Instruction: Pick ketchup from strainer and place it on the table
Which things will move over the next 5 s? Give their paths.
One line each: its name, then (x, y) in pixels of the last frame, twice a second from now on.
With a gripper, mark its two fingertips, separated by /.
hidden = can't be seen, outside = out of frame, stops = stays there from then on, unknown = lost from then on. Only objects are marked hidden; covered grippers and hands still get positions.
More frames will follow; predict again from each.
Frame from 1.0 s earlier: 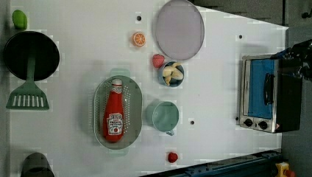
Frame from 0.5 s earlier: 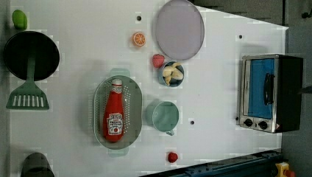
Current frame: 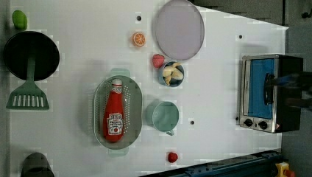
red ketchup bottle: (114, 113) (114, 113) (114, 113) (114, 113) (114, 113) (114, 112) (114, 110) (127, 110) (144, 111) (178, 86) (218, 64)
black robot gripper: (269, 83)/(284, 102) (194, 105)/(203, 106) (147, 120)/(152, 124) (120, 126)/(124, 133) (109, 134)/(111, 137) (108, 129)/(109, 131) (108, 123)/(106, 124) (121, 123)/(118, 124) (137, 125)/(133, 126) (171, 95)/(168, 96) (210, 69)/(215, 78)

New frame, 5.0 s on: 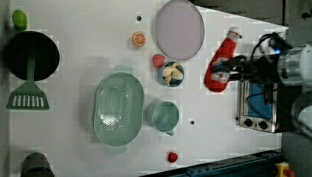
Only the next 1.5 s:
red ketchup bottle: (221, 63) (251, 66) (238, 81) (216, 89)
black robot gripper: (213, 67)/(219, 77) (245, 67)/(253, 79) (232, 82)/(241, 92) (211, 89)/(223, 99)

